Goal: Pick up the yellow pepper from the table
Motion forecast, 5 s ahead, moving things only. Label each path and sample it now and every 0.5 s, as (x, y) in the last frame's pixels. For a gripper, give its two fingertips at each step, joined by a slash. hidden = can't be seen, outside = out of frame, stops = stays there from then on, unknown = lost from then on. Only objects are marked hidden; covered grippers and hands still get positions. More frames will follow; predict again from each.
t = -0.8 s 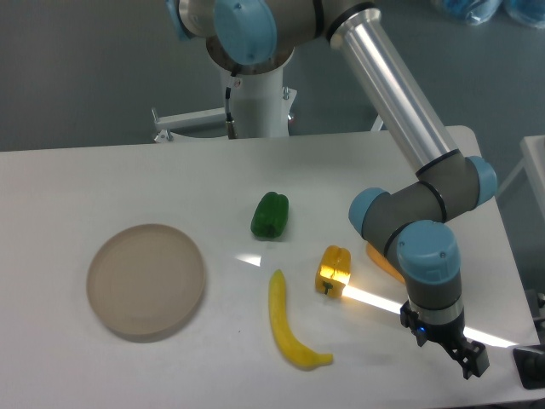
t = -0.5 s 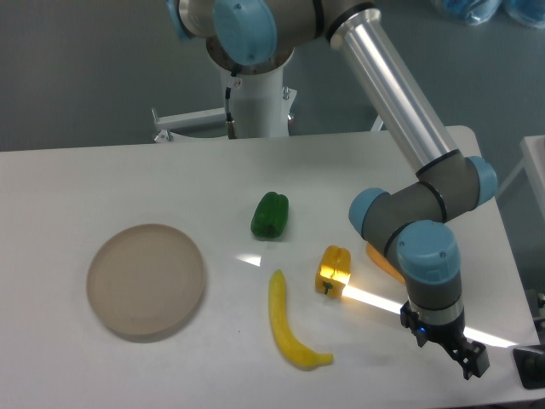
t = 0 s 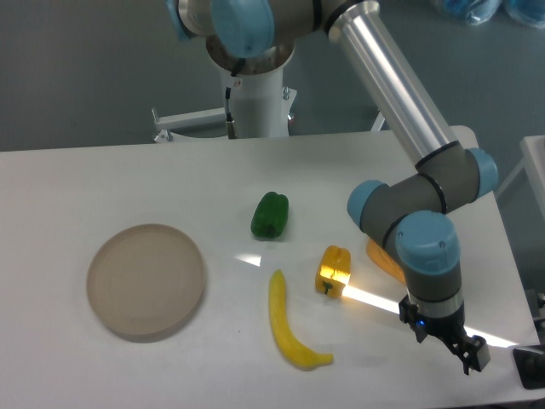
yellow pepper: (333, 271) (333, 271) (333, 271) (333, 271) (333, 271) (333, 271) (333, 271) (334, 272) (341, 275) (356, 286) (368, 291)
gripper: (472, 371)/(426, 341) (465, 331)/(417, 306) (421, 267)/(371, 254) (377, 257)/(331, 245) (354, 262)/(310, 249) (360, 271)/(317, 258) (360, 269)/(317, 256) (352, 271)/(327, 263) (352, 271)/(332, 264) (375, 280)/(352, 273) (386, 287)/(362, 278)

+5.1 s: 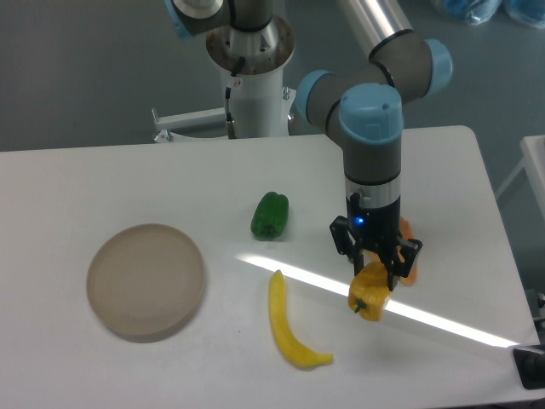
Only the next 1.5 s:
yellow pepper: (370, 291) (379, 288) (384, 287) (385, 288)
gripper: (388, 286)/(365, 277) (399, 280)/(375, 271) stops

